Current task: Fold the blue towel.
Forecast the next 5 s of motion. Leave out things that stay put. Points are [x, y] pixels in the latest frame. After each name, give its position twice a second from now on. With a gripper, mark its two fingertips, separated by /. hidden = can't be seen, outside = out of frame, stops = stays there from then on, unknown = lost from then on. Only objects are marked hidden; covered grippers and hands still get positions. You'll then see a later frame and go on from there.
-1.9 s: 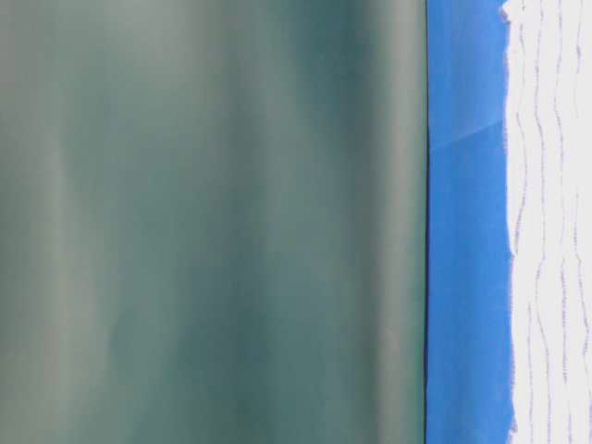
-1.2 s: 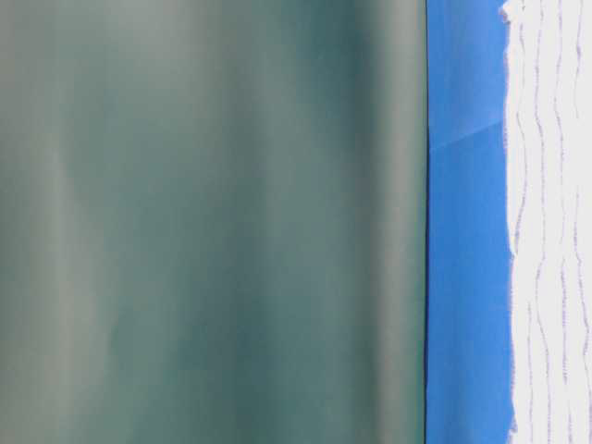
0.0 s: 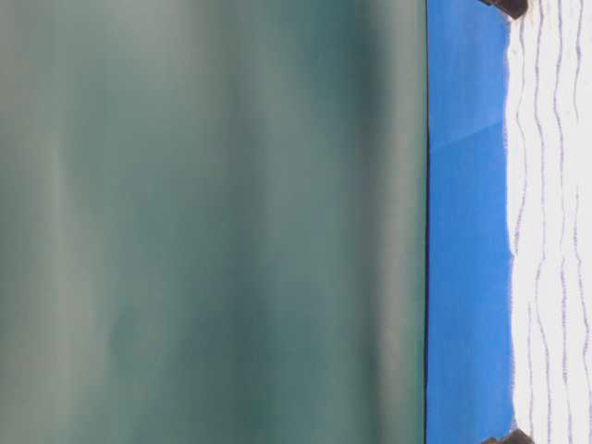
blue-striped white towel: [551, 220] [550, 218] [549, 222] [515, 231] [502, 228] [504, 235] [548, 281] [577, 192] [589, 157] stops
left gripper: [520, 429]/[495, 438] [515, 439]/[512, 440] [498, 437]/[494, 438] [403, 441]/[400, 442] outside outside outside outside outside outside outside
right gripper: [520, 16]/[490, 4] [512, 16]/[507, 18] [509, 18]/[504, 21] [438, 24]/[433, 26] [419, 19]/[413, 21] outside outside outside outside outside outside

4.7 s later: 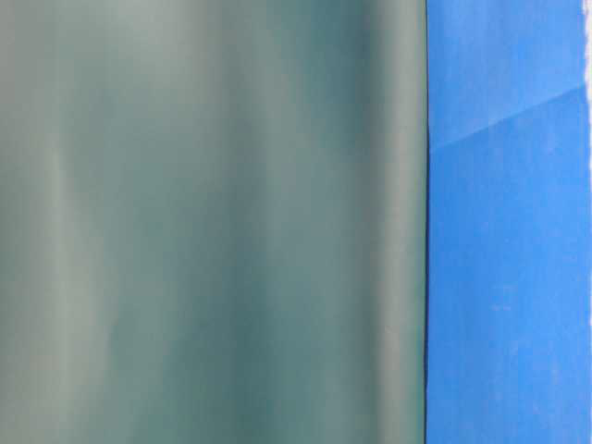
blue-striped white towel: [589, 157] [588, 163] [586, 170] [585, 176] [539, 223] [489, 222] [464, 203] [451, 128] [458, 79] [482, 105] [505, 130]
left gripper: outside outside outside outside outside outside outside [423, 135]/[413, 133] [445, 11]/[433, 11] [489, 40]/[477, 38] [533, 68]/[521, 64]
right gripper: outside outside outside outside outside outside [323, 66]/[317, 70] [301, 130]/[295, 134] [304, 158]/[299, 162] [340, 175]/[334, 179] [375, 191]/[369, 195]

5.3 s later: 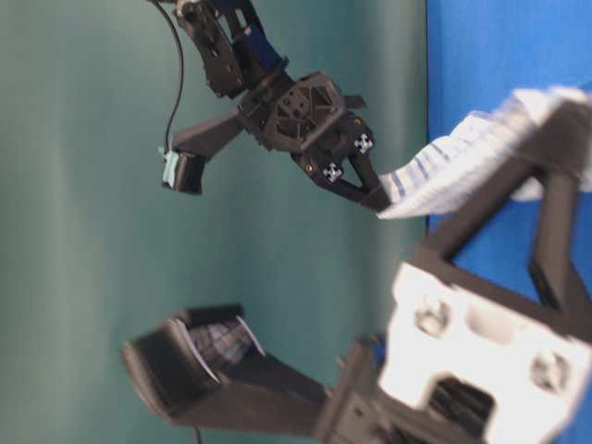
blue-striped white towel: [504, 157] [518, 194] [527, 210] [529, 211] [529, 211] [529, 211] [529, 211] [529, 211] [529, 211] [528, 208] [525, 207]
left gripper: [585, 105]/[574, 102] outside outside outside outside [335, 350]/[326, 345] [380, 274]/[368, 270] [461, 259]/[452, 255] [474, 254]/[466, 250] [469, 257]/[464, 253] [455, 256]/[448, 253]
right gripper: [388, 205]/[381, 211] [425, 230]/[417, 236] [431, 240]/[422, 246] [385, 206]/[377, 212] [353, 171]/[345, 178] [347, 155]/[338, 162] [406, 139]/[398, 145] [464, 148]/[457, 154] [489, 158]/[482, 164] [484, 154]/[477, 160] [480, 157]/[474, 163]

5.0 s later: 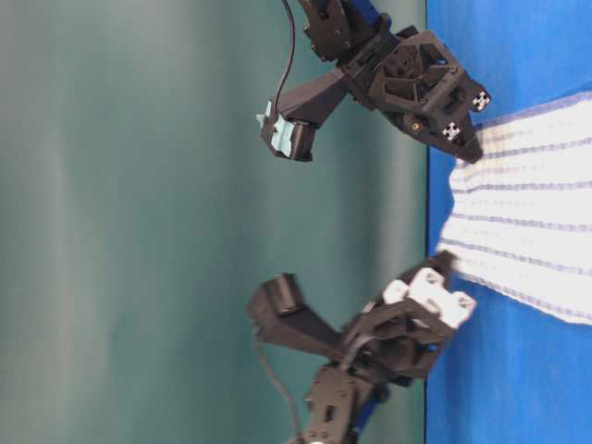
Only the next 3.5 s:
blue-striped white towel: [524, 207] [495, 211] [475, 211] [502, 207] [530, 205] [560, 211] [568, 215] [569, 216]
left gripper: [454, 256]/[448, 253] [396, 270]/[389, 264] [352, 286]/[342, 280] [434, 314]/[422, 306] [512, 338]/[498, 328] [571, 348]/[556, 337] [576, 352]/[581, 392] [570, 354]/[590, 433]
right gripper: [480, 157]/[474, 163] [424, 166]/[416, 171] [402, 155]/[391, 162] [459, 131]/[447, 139] [517, 111]/[503, 120] [575, 112]/[561, 122] [590, 108]/[581, 117] [590, 105]/[586, 114]

